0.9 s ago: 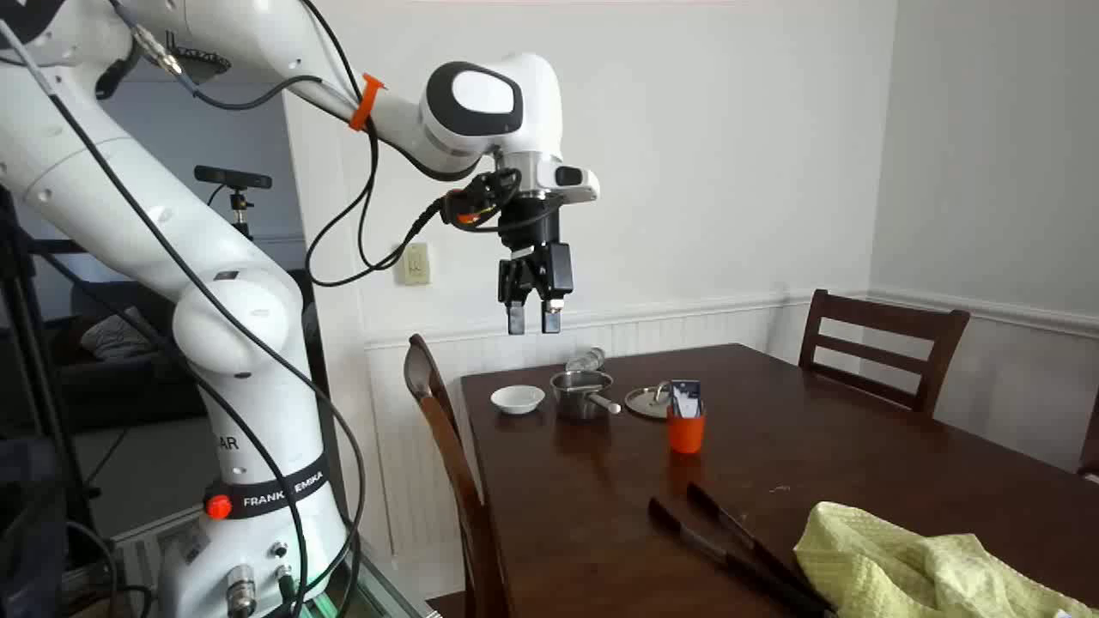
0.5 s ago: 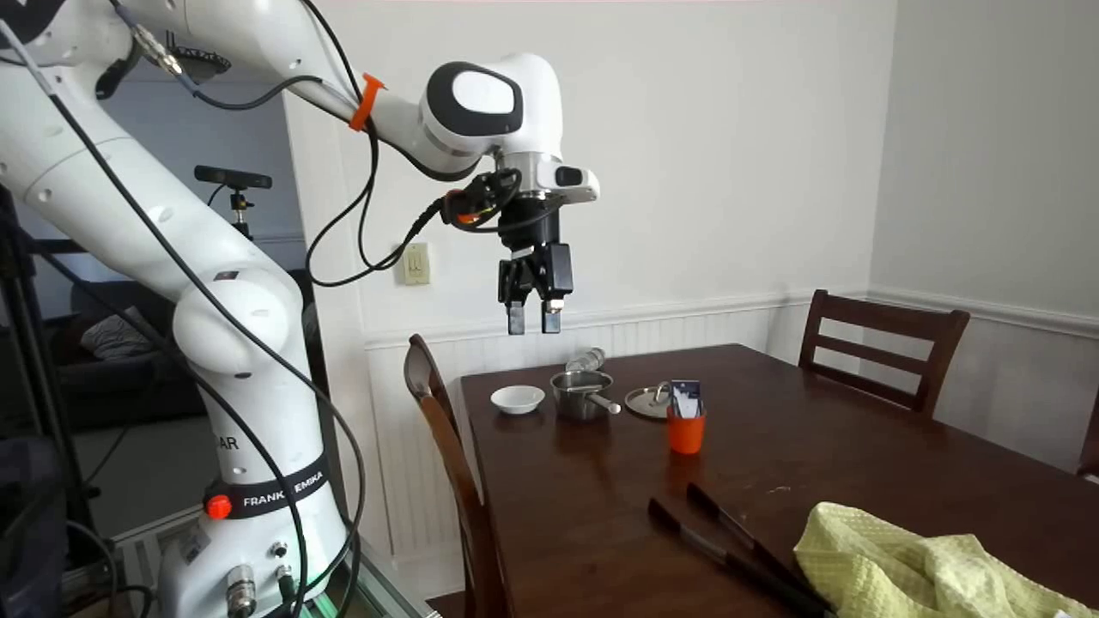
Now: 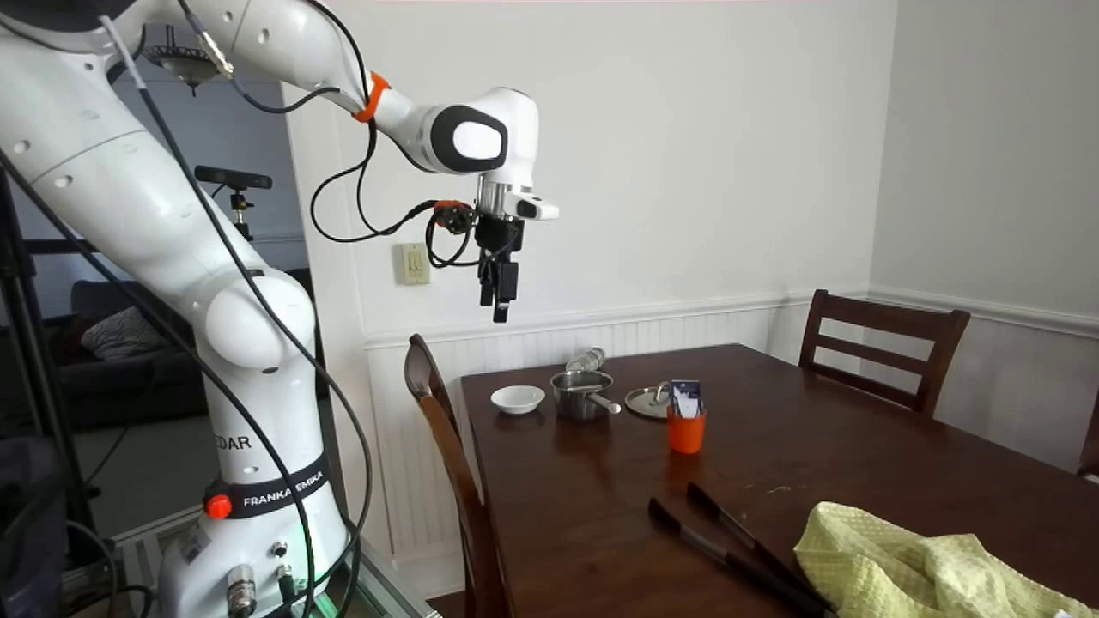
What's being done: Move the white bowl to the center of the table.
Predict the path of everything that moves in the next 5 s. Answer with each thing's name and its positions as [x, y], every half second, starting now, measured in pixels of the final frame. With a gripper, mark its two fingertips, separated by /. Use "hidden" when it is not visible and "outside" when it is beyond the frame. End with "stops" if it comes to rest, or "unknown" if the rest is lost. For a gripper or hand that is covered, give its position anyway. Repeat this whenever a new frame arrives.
gripper: [502, 322]/[489, 308] [498, 336]/[489, 316] [514, 350]/[503, 325] [509, 381]/[496, 354] [517, 400]/[506, 372] [524, 406]/[514, 377] [527, 414]/[519, 389] [525, 414]/[522, 405] [526, 409]/[525, 406] [547, 357]/[546, 355] [614, 343]/[613, 340]

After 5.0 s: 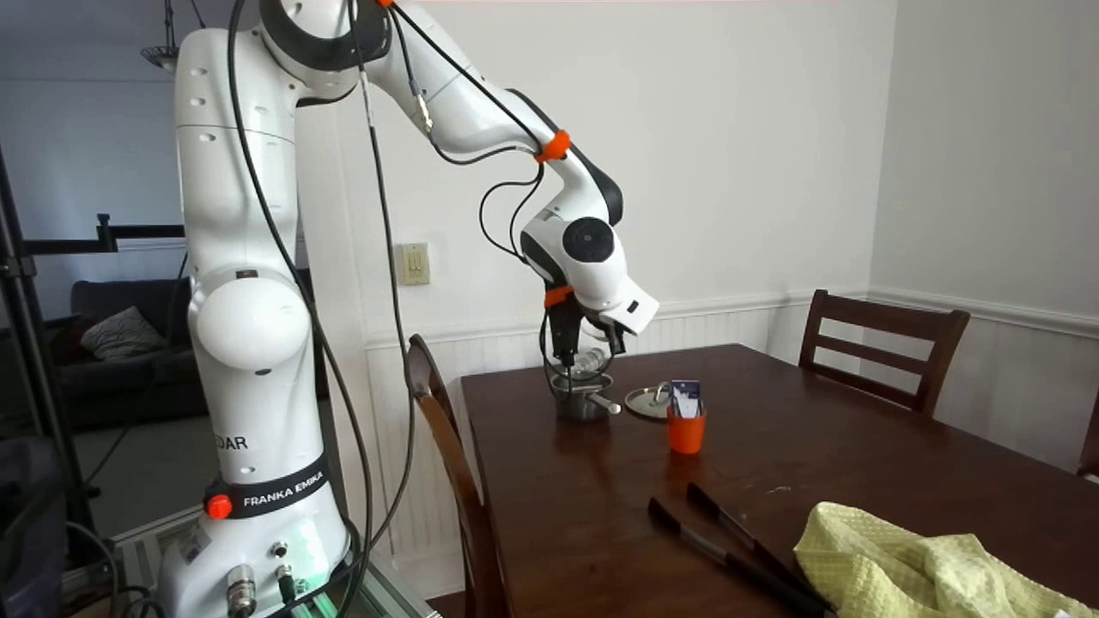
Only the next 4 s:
white bowl: hidden [644, 324] [741, 359] [801, 465] [790, 491] [808, 456] [806, 456] [799, 471] [797, 479]
gripper: [614, 343]/[613, 340] [629, 350]/[629, 347] [737, 381]/[737, 378] [786, 486]/[787, 482] [758, 509]/[761, 506] [775, 473]/[778, 470] [777, 473]/[779, 471] [767, 490]/[770, 487] [762, 497]/[780, 476]

